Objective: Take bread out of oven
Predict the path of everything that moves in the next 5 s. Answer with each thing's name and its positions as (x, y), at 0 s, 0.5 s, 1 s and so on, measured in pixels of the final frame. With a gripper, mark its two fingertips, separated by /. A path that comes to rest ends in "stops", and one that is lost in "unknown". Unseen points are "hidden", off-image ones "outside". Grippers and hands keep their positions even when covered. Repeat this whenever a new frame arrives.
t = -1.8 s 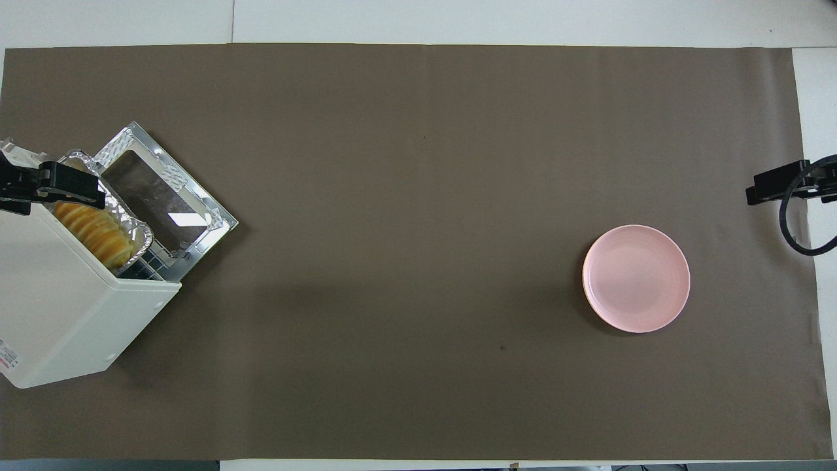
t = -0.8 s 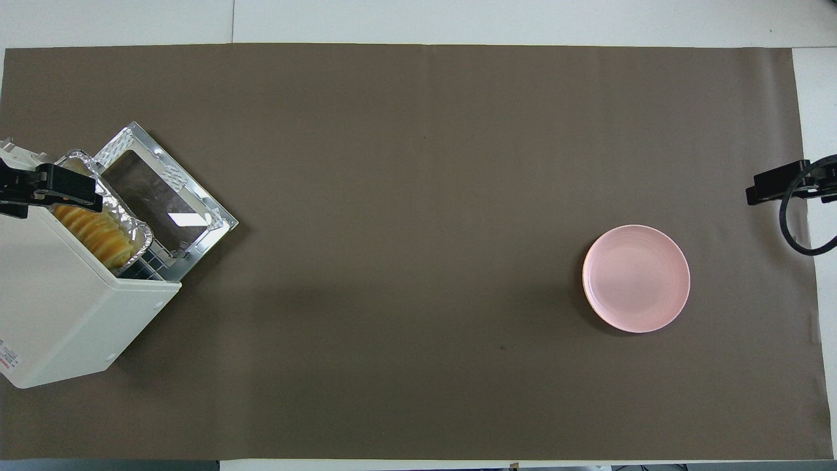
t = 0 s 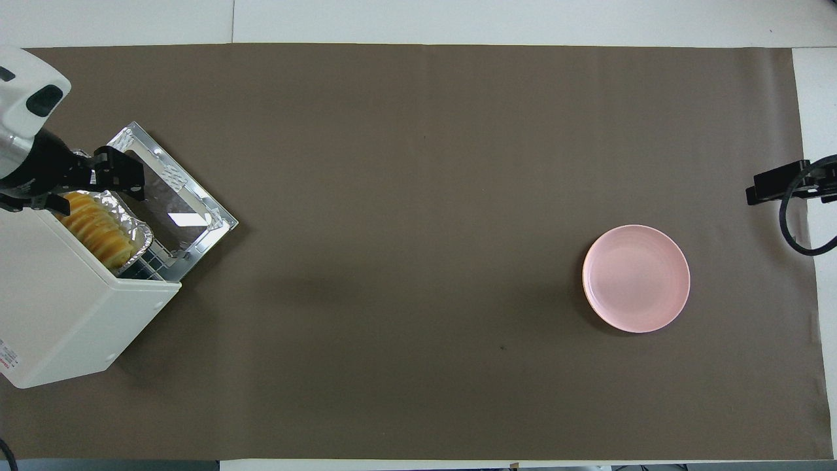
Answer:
robot's left gripper: (143, 183)/(73, 200) (159, 153)/(99, 180) (165, 155)/(113, 183) (165, 162)/(115, 189) (159, 169)/(110, 196) (152, 175)/(104, 203) (155, 179)/(107, 207) (155, 182)/(108, 210) (156, 184)/(108, 212) (157, 188)/(112, 215) (153, 191)/(114, 214)

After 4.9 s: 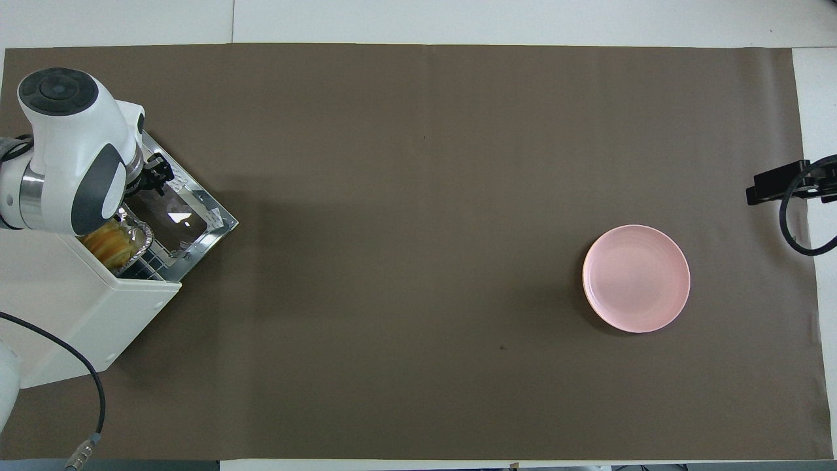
aluminium foil tray: (94, 217) (94, 217) (97, 216) (109, 210) (134, 198) (205, 188) (239, 183) (322, 183) (408, 200) (437, 228) (448, 242)
golden ridged bread roll: (93, 229) (93, 229) (96, 227) (110, 218) (142, 202) (214, 190) (246, 185) (324, 185) (408, 200) (436, 230) (445, 244)
robot's left gripper: (154, 190)/(113, 214) (151, 192)/(116, 213) (140, 196)/(113, 211) (126, 200)/(125, 201) (170, 173)/(170, 174) (251, 165)/(251, 165) (277, 159)/(276, 159) (360, 178)/(360, 178) (447, 209)/(447, 208) (468, 236)/(467, 236) (478, 250)/(477, 250)

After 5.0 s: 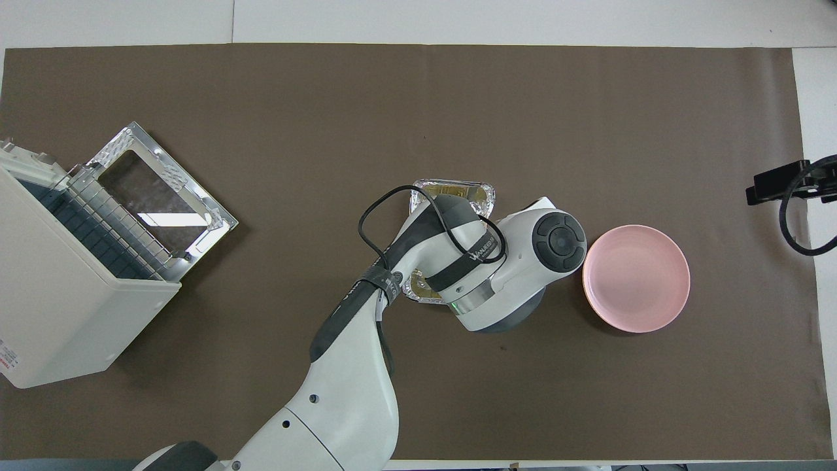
aluminium foil tray: (447, 242) (451, 247) (437, 238) (435, 239) (435, 239) (435, 239) (435, 239) (435, 239) (435, 239) (435, 235) (447, 201)
golden ridged bread roll: (445, 243) (447, 248) (434, 242) (430, 243) (430, 243) (430, 243) (430, 243) (430, 243) (430, 243) (430, 239) (443, 205)
robot's left gripper: (477, 250)/(476, 250) (488, 249)/(464, 246) (493, 223)/(447, 225) (475, 193)/(427, 200) (369, 148)/(312, 161) (246, 124)/(184, 137) (127, 172)/(56, 175) (124, 205)/(52, 202) stops
robot's right gripper: (824, 194)/(754, 196) (824, 194)/(754, 196) (822, 202)/(752, 205) (822, 198)/(752, 201) (750, 182)/(682, 194) (593, 170)/(539, 189) (512, 188)/(464, 202) (502, 199)/(456, 211) (488, 215)/(458, 220) (463, 218)/(462, 218) (488, 181)/(487, 181)

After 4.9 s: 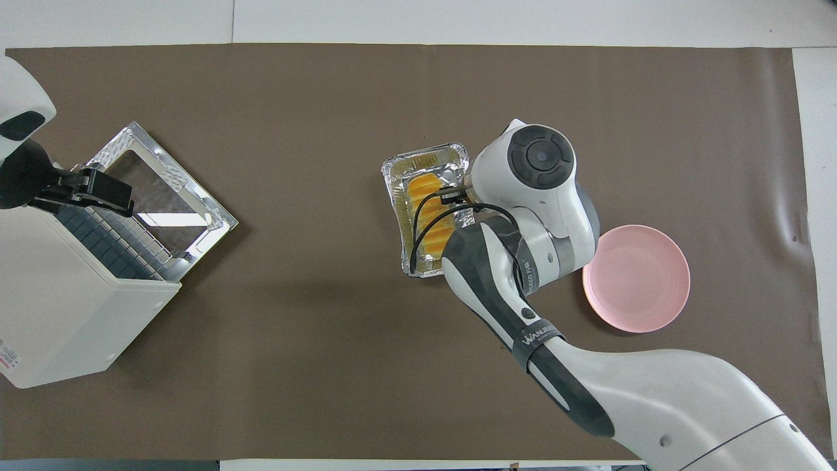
aluminium foil tray: (434, 211) (493, 164) (608, 143) (626, 150) (627, 163) stops
golden ridged bread roll: (432, 215) (487, 168) (598, 148) (614, 156) (615, 170) (615, 173) (615, 173) (615, 173) (617, 173) (633, 170) (652, 205)
robot's right gripper: (470, 196)/(470, 196) (571, 137)/(570, 137) (650, 135)/(649, 134) (664, 140)/(663, 140) (655, 158)/(655, 158) (678, 150)/(648, 148) (656, 139)/(611, 141) (641, 157)/(600, 159) (623, 163)/(614, 163) (641, 159)/(632, 159) (671, 187)/(657, 186)

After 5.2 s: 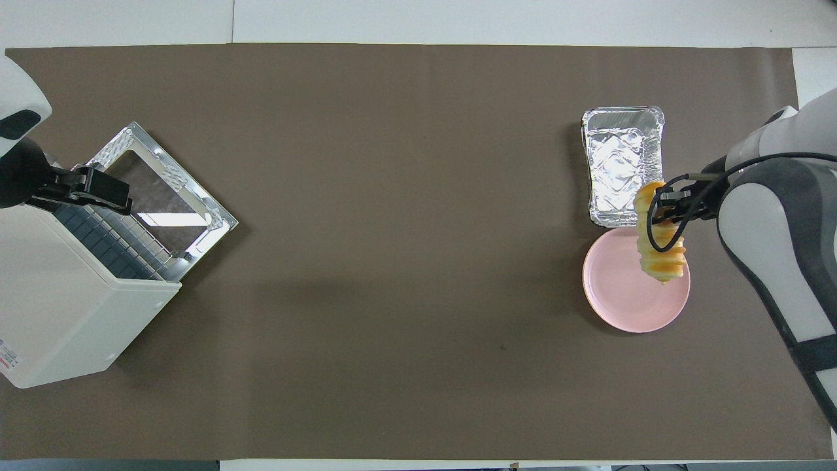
golden ridged bread roll: (660, 232) (648, 274) (642, 286) (637, 278) stops
robot's right gripper: (668, 219)/(652, 218) (654, 278)/(638, 278) (650, 273)/(636, 272) (650, 269)/(630, 268) (668, 259)/(623, 257) (688, 218)/(641, 217) (700, 209)/(651, 208) (750, 182)/(693, 183) (802, 194)/(736, 197) (808, 204)/(741, 208) (820, 203)/(750, 207)

